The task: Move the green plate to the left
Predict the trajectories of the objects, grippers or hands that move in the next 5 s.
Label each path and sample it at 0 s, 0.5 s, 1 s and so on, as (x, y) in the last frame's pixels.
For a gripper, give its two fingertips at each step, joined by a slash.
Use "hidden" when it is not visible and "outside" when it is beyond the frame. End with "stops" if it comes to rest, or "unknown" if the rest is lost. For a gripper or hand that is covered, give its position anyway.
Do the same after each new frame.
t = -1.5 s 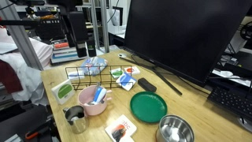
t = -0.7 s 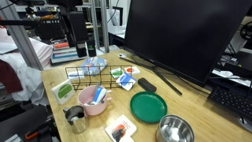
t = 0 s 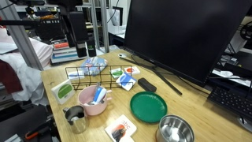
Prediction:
gripper: (84, 56)/(74, 47) (86, 55)/(75, 47) (108, 56)/(97, 48) (117, 61)/(108, 53) (117, 61)/(108, 53) (117, 61)/(108, 53) (120, 65)/(112, 56) (126, 74)/(119, 64) (134, 88)/(127, 77) (135, 89)/(128, 78) (137, 94)/(131, 84)

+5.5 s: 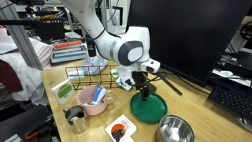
green plate: (148, 107) (149, 107) (150, 110) (152, 108) (148, 90) (142, 68) (133, 57) (132, 56) (128, 55) (123, 53) (120, 54)
gripper: (144, 100)/(137, 90) (145, 100)/(140, 93) (144, 98)/(142, 95) (145, 94)/(145, 94) (148, 78)/(147, 78) (134, 59)/(134, 59) (120, 52)/(119, 52) (120, 52)/(119, 52) (112, 43)/(112, 43) (109, 47)/(109, 47) (109, 53)/(108, 53)

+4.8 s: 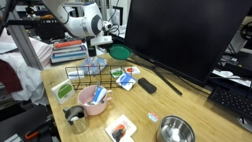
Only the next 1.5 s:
green plate: (120, 52) (119, 57) (118, 61) (118, 61)
gripper: (109, 51)/(108, 51) (108, 55)/(107, 55) (108, 59)/(106, 59) (108, 49)/(100, 49)

